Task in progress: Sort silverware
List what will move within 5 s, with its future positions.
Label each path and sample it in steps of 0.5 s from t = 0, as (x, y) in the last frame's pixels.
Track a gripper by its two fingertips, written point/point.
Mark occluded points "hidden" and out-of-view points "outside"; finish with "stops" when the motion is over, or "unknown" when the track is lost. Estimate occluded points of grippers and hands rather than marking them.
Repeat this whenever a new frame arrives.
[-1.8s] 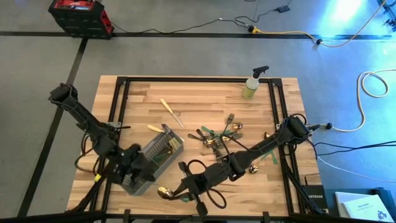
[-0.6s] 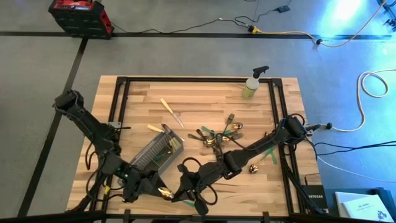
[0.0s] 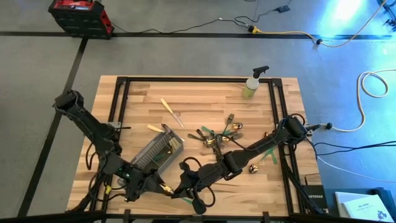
gold spoon with green handle: (178, 195) (178, 194) (177, 194) (177, 194) (178, 193) (172, 171) (166, 149) (164, 137) (163, 136) (157, 141) (151, 151)
robot's left gripper: (164, 193)/(167, 191) (167, 190)/(168, 189) (170, 186)/(170, 186) (169, 186)/(169, 186) (170, 185)/(170, 185) (166, 153)/(166, 153) (157, 120)/(157, 120) (163, 130)/(163, 130) (160, 122)/(160, 122) (150, 125)/(150, 125) (149, 136)/(149, 136)
robot's right gripper: (171, 196)/(171, 196) (170, 196)/(170, 196) (169, 194)/(169, 194) (171, 198)/(170, 195) (183, 193)/(181, 182) (195, 182)/(194, 170) (200, 189)/(199, 176) (204, 189)/(203, 177) (204, 185)/(205, 174) stops

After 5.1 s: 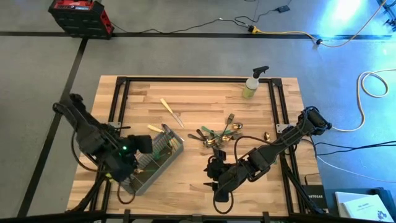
gold spoon with green handle: (151, 152) (152, 155) hidden hidden hidden hidden hidden hidden (150, 164) stops
robot's left gripper: (151, 138)/(151, 138) (156, 138)/(156, 138) (159, 143)/(159, 143) (159, 145)/(159, 145) (162, 145)/(160, 145) (166, 146)/(162, 146) (168, 142)/(165, 142) (163, 143)/(160, 144) (151, 144)/(150, 148) (149, 167)/(146, 171) (142, 157)/(140, 161)
robot's right gripper: (204, 183)/(204, 172) (204, 183)/(204, 172) (204, 183)/(204, 172) (204, 183)/(204, 172) (204, 183)/(204, 172) (204, 183)/(204, 172) (204, 183)/(204, 172) (204, 183)/(204, 172) (207, 179)/(208, 169) (212, 166)/(215, 156) (221, 138)/(227, 131)

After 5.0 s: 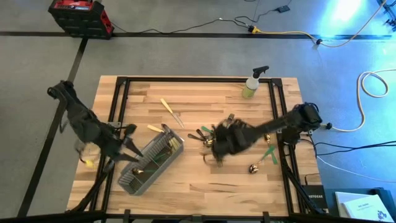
dark metal fork: (225, 129) hidden hidden hidden hidden hidden hidden hidden hidden hidden (199, 127)
robot's left gripper: (142, 157)/(140, 161) (126, 144)/(124, 149) (128, 142)/(126, 147) (133, 140)/(131, 145) (136, 133)/(135, 138) stops
robot's right gripper: (221, 138)/(227, 131) (217, 125)/(224, 121) (220, 123)/(228, 122) (222, 127)/(230, 126) (222, 126)/(230, 126) (223, 125)/(231, 125) (225, 126)/(230, 125) (228, 126)/(229, 126) (225, 125)/(225, 125) (218, 119)/(218, 119) (197, 126)/(197, 126)

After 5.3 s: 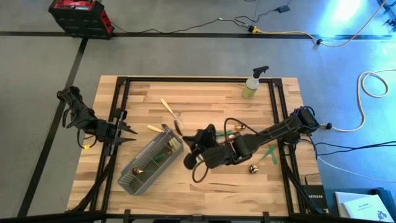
dark metal fork: (185, 137) (179, 154) (176, 158) (173, 161) (176, 159) (183, 147) (187, 130) (188, 123) stops
robot's left gripper: (138, 135)/(137, 140) (136, 140)/(135, 144) (137, 142)/(135, 146) (140, 148)/(139, 151) (149, 145)/(149, 149) (157, 140)/(157, 146) (165, 124)/(165, 136) (176, 117)/(178, 127) (185, 115)/(188, 125) (187, 114)/(190, 124) (188, 117)/(189, 122)
robot's right gripper: (183, 139)/(183, 139) (177, 154)/(177, 154) (172, 157)/(172, 157) (170, 162)/(170, 162) (172, 161)/(172, 161) (182, 142)/(182, 142) (187, 127)/(187, 127) (187, 119)/(187, 119) stops

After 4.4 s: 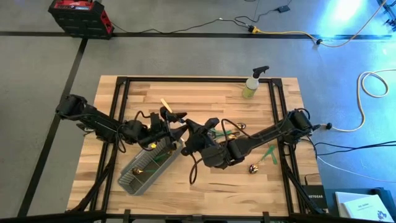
robot's right gripper: (187, 120)/(187, 120) (186, 120)/(186, 120) (186, 120)/(186, 120) (186, 120)/(186, 120) (186, 121)/(186, 121) (186, 121)/(186, 121) (186, 121)/(186, 121) (186, 121)/(186, 121) (186, 121)/(186, 121) (186, 121)/(186, 121) (186, 131)/(188, 128)

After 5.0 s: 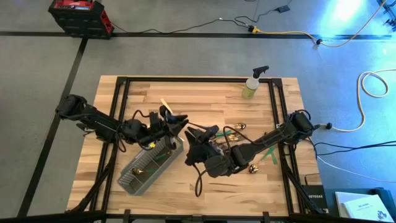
dark metal fork: (190, 123) (187, 127) (184, 131) (168, 148) (148, 167) (140, 173) (131, 179) (125, 183) (122, 183) stops
robot's left gripper: (187, 117)/(188, 120) (186, 117)/(187, 120) (180, 125)/(180, 128) (167, 144)/(167, 148) (147, 164)/(146, 168) (138, 174)/(136, 178) (130, 181)/(127, 185) (125, 185)/(122, 189) (125, 184)/(123, 188) (127, 180)/(125, 184) (125, 184)/(122, 188)
robot's right gripper: (186, 131)/(188, 128) (195, 138)/(202, 130) (199, 148)/(207, 139) (201, 156)/(207, 146) stops

